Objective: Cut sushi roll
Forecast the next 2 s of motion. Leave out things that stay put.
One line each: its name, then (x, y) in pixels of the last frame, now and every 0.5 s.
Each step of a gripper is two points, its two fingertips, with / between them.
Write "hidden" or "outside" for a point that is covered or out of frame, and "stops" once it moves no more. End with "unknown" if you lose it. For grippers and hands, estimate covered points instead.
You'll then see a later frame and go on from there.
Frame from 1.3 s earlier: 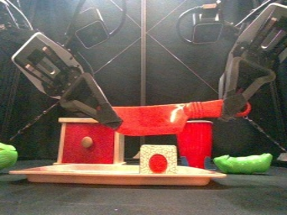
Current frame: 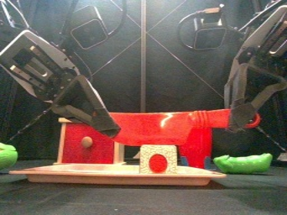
red toy knife: (174, 126) (175, 139) (176, 151) (174, 158) (170, 126)
left gripper: (117, 134)/(119, 132) (116, 147)/(118, 145) (115, 160)/(117, 158) (113, 168)/(115, 166) (111, 131)/(113, 129)
right gripper: (233, 130)/(229, 130) (235, 143)/(230, 143) (236, 157)/(232, 155) (236, 167)/(231, 166) (231, 136)/(227, 135)

